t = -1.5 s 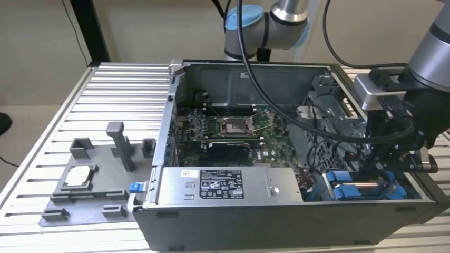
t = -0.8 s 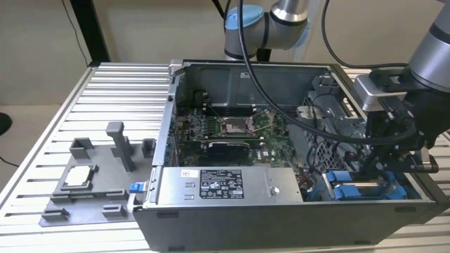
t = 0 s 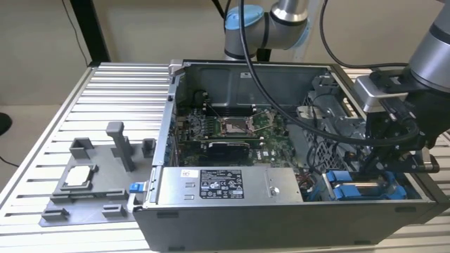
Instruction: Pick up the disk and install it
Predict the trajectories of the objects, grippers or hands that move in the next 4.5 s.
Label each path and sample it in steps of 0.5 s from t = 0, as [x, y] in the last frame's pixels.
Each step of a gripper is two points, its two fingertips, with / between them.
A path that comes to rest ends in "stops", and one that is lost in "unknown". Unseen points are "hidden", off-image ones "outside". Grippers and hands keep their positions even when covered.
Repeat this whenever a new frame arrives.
black robot gripper: [360, 174]/[367, 179] [359, 174]/[366, 179] [359, 175]/[366, 179] [358, 175]/[365, 179] [358, 175]/[365, 179] [357, 175]/[364, 179] [356, 176]/[364, 180] [355, 179]/[365, 183] [362, 169]/[371, 173] [366, 163]/[374, 167]

